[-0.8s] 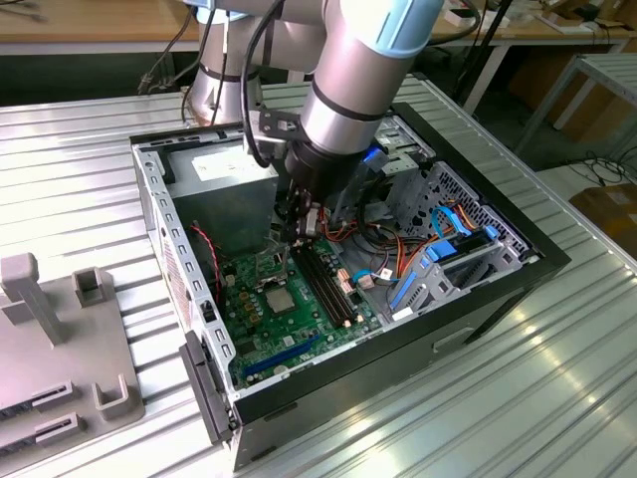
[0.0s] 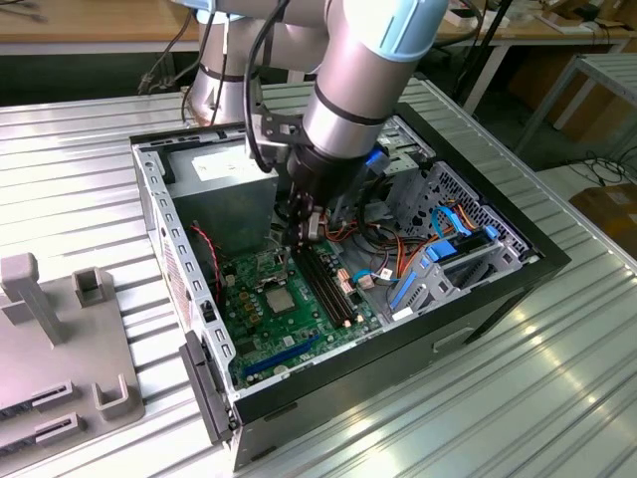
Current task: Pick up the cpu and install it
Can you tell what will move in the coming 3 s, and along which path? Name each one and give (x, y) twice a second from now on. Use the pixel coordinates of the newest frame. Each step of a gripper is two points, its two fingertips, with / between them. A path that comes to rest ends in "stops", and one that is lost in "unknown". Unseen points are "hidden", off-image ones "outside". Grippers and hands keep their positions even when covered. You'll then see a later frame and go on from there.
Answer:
metal CPU socket load plate: (271, 267) (273, 275) (275, 283) (277, 291) (280, 299) stops
gripper: (290, 243)/(290, 243) (293, 248)/(293, 248) (295, 252)/(295, 253) stops

